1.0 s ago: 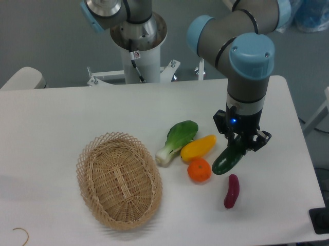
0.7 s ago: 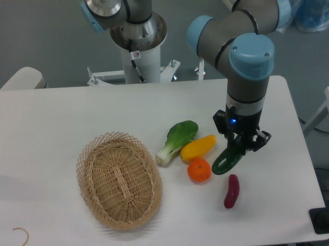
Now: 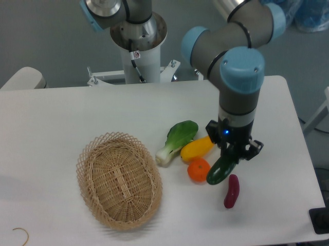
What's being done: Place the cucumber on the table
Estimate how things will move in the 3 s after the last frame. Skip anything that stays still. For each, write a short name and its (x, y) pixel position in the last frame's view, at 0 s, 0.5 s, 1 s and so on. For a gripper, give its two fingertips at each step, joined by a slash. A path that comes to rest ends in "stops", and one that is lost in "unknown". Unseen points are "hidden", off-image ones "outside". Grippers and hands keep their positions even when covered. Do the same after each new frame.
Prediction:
dark green cucumber: (228, 160) (214, 193) (195, 214) (188, 215) stops
gripper: (238, 158)/(227, 153) (223, 188)/(212, 186) (201, 210)/(190, 209) (194, 214)/(184, 212) (194, 212)/(183, 210) (210, 213)/(179, 208) (248, 200)/(212, 191)

